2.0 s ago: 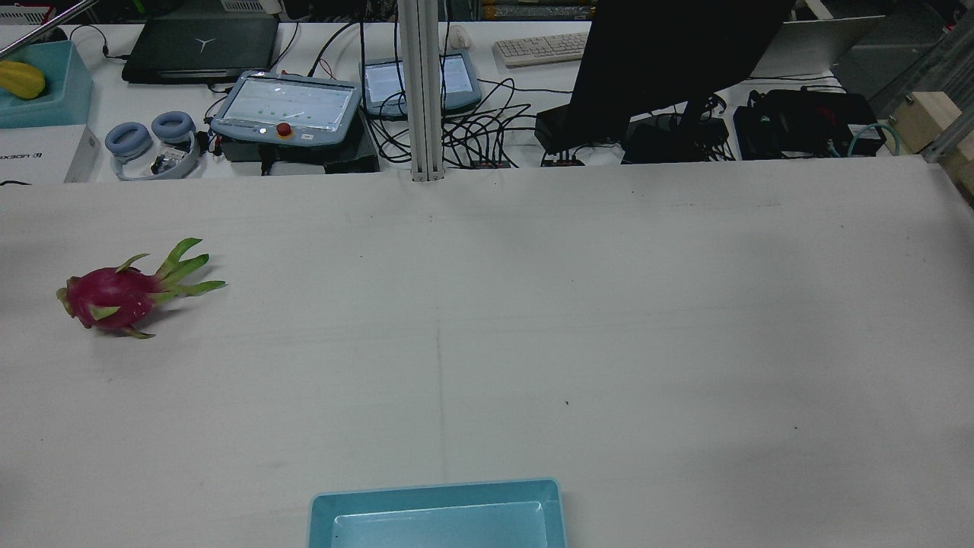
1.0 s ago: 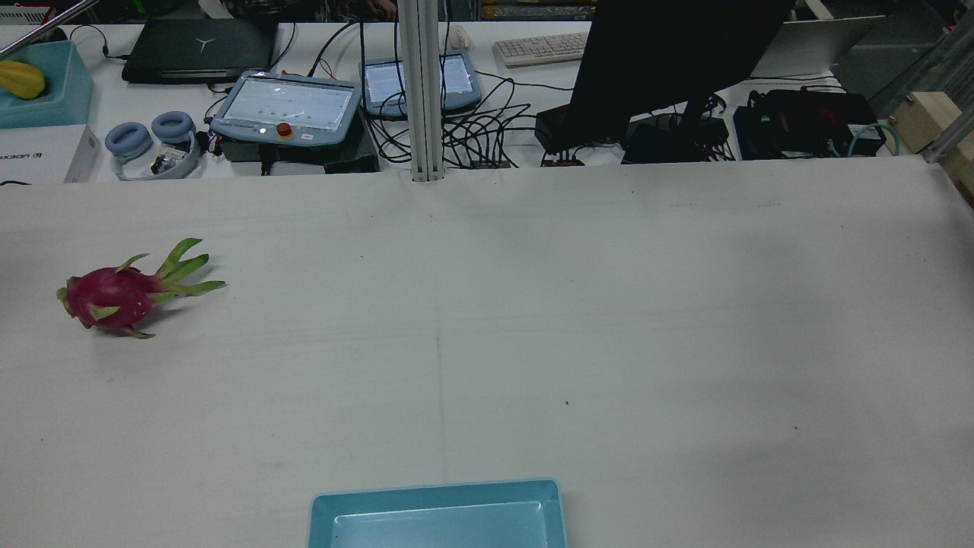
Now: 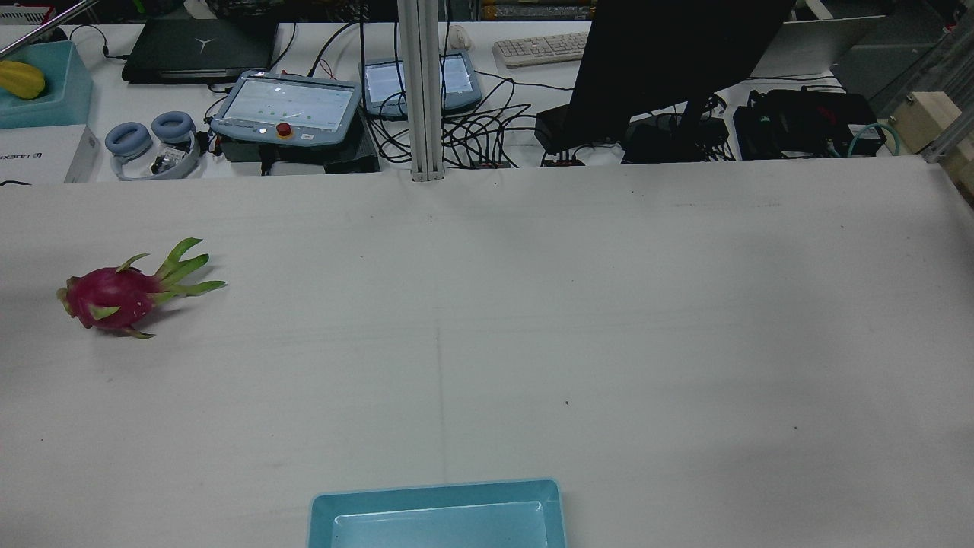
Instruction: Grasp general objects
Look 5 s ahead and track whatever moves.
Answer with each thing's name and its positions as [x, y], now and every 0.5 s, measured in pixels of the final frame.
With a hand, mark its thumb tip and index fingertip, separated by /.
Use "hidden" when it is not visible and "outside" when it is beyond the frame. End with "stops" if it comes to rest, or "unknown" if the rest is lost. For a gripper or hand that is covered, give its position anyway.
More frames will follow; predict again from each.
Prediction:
white robot hand: outside outside outside [0, 311]/[65, 250] [53, 318]/[106, 237] [71, 320]/[139, 234] [60, 323]/[147, 246] [68, 326]/[157, 256] [80, 327]/[167, 263] [85, 327]/[166, 272] [86, 329]/[157, 282]

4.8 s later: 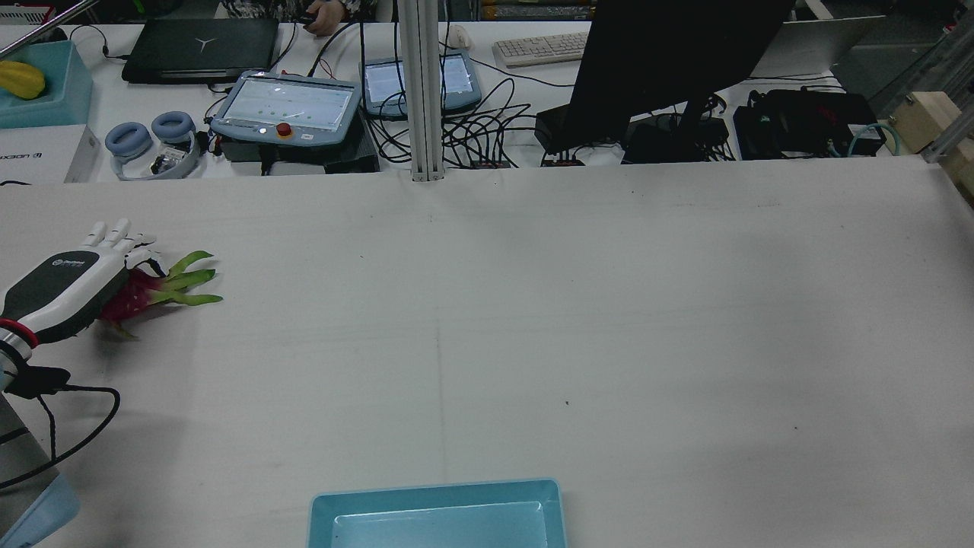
pink dragon fruit: [132, 291] [128, 295] [123, 303] [117, 312] [115, 309] [136, 309] [193, 332] [250, 355] [307, 402] [372, 496] hidden
white robot hand: [88, 327]/[163, 277] [83, 331]/[151, 285] [77, 337]/[142, 293] [70, 342]/[134, 301] [63, 342]/[131, 297] [68, 359]/[152, 294] [117, 370]/[209, 313] [166, 381]/[266, 332] [214, 416]/[322, 375] [273, 500]/[386, 464] [354, 545]/[478, 542]

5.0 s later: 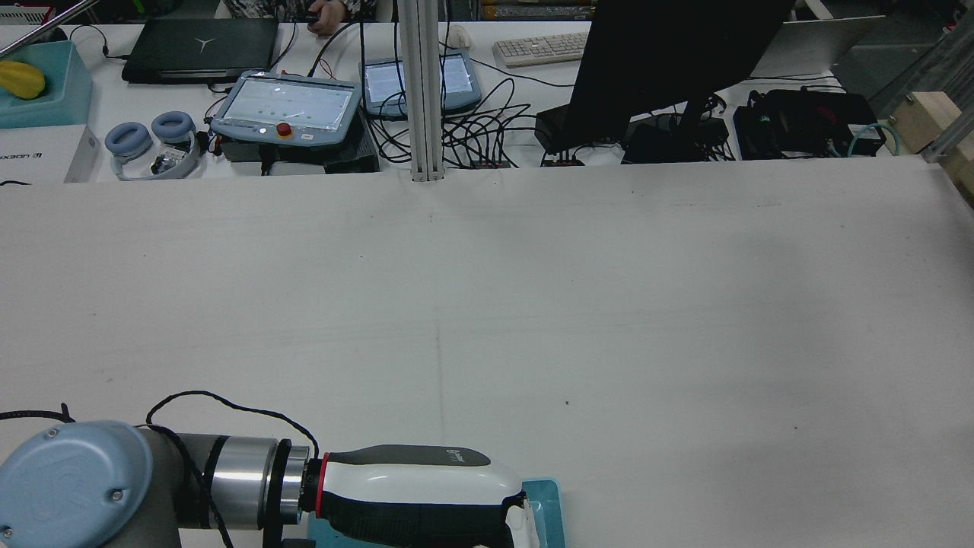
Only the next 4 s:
white robot hand: [361, 546]/[485, 546] [365, 546]/[508, 546] [340, 546]/[496, 546] [317, 525]/[445, 514] [257, 447]/[328, 398] [201, 374]/[242, 303] [144, 307]/[174, 227] [87, 262]/[114, 173] [58, 251]/[96, 157]

